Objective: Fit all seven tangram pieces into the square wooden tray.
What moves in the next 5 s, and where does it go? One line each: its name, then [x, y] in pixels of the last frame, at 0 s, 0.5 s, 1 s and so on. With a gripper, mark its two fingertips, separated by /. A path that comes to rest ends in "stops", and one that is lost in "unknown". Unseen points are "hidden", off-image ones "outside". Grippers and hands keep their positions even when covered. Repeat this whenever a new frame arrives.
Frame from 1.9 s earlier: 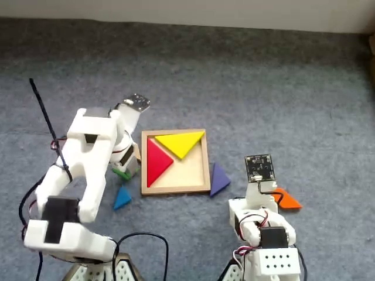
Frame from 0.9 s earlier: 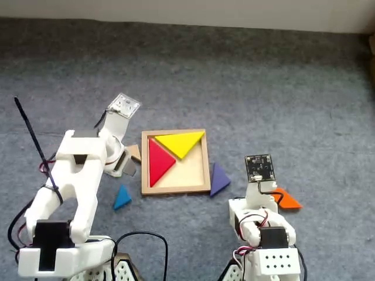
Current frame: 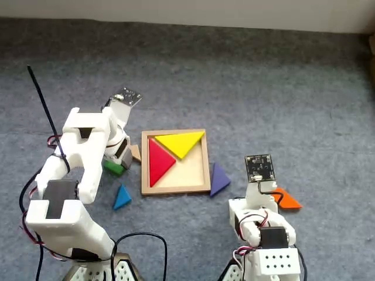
green square piece: [117, 163] [113, 165] [108, 172] [108, 171] [111, 168] [114, 165] [148, 167] [175, 170] [179, 173] stops
left gripper: [110, 157]/[127, 168] [112, 153]/[127, 163] [111, 155]/[128, 166] [101, 159]/[122, 174] [104, 159]/[123, 173] [107, 159]/[125, 172] [141, 162]/[158, 174] [168, 164]/[187, 175] [175, 156]/[195, 167] [177, 148]/[192, 156] [169, 149]/[181, 156]

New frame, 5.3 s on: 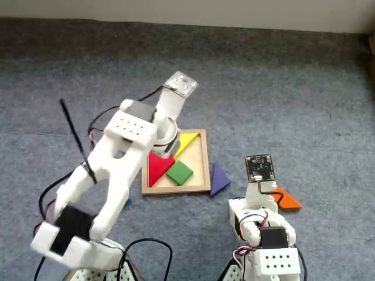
small tan triangle: hidden hidden [133, 152] [133, 152] [133, 152] [134, 153] [144, 160] [155, 170] [165, 178] [168, 181] [168, 181]
left gripper: [161, 148]/[173, 155] [140, 147]/[151, 156] [120, 147]/[130, 156] [122, 143]/[126, 163] [130, 144]/[132, 165] [133, 146]/[134, 164] [143, 154]/[142, 170] [154, 163]/[152, 178] [164, 170]/[161, 185] [162, 166]/[164, 185] [139, 151]/[148, 168]

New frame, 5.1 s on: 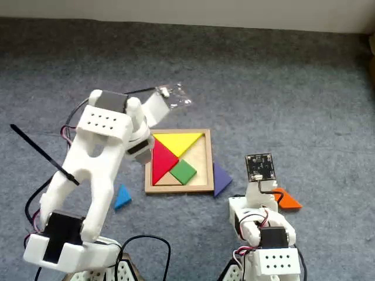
small blue triangle: [122, 198] [122, 198] [122, 198] [122, 198] [121, 198] [125, 187] [132, 173] hidden hidden hidden hidden
left gripper: [135, 148]/[145, 164] [118, 172]/[132, 186] [110, 187]/[128, 201] [114, 191]/[132, 205] [116, 193]/[130, 205] [123, 184]/[134, 194] [140, 168]/[150, 178] [173, 155]/[178, 166] [180, 150]/[186, 160] [182, 146]/[193, 150] [178, 136]/[188, 133]

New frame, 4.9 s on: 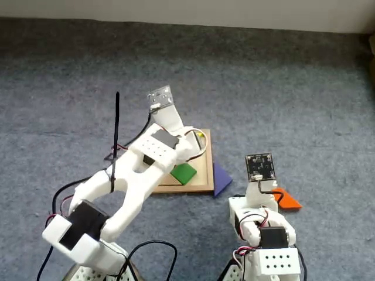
small blue triangle: hidden [165, 102] hidden hidden [165, 102] hidden hidden [125, 132] [119, 138] stops
left gripper: [178, 138]/[190, 135] [174, 127]/[182, 126] [163, 110]/[173, 115] [157, 106]/[172, 119] [156, 103]/[168, 116] [156, 106]/[164, 117] [147, 113]/[154, 124] [126, 124]/[135, 135] [115, 131]/[129, 147] [115, 135]/[129, 153] [118, 136]/[126, 149]

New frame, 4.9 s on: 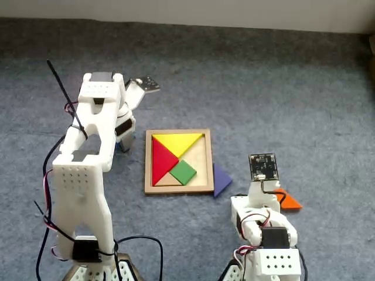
small blue triangle: [120, 139] hidden hidden hidden hidden [194, 151] [194, 151] hidden [195, 151] hidden [198, 158]
left gripper: [117, 138]/[125, 152] [120, 129]/[127, 140] [176, 145]/[180, 155] [181, 150]/[187, 160] [185, 148]/[191, 158] [187, 146]/[195, 156] [188, 145]/[197, 154] [193, 157]/[200, 167] [186, 149]/[194, 158] [196, 157]/[203, 166] [194, 161]/[200, 170]

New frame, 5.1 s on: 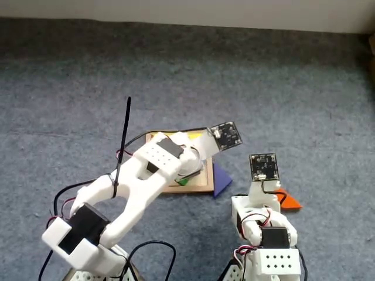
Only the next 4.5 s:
small blue triangle: [198, 158] [198, 158] [196, 157] [195, 156] [196, 155] [200, 152] [200, 152] [200, 152] [187, 159] [187, 159]
left gripper: [193, 161]/[198, 171] [185, 158]/[191, 170] [186, 153]/[193, 164] [190, 150]/[197, 160] [191, 148]/[198, 157] [180, 145]/[188, 153] [193, 148]/[201, 157] [195, 146]/[203, 155] [183, 151]/[190, 160] [172, 152]/[180, 161]

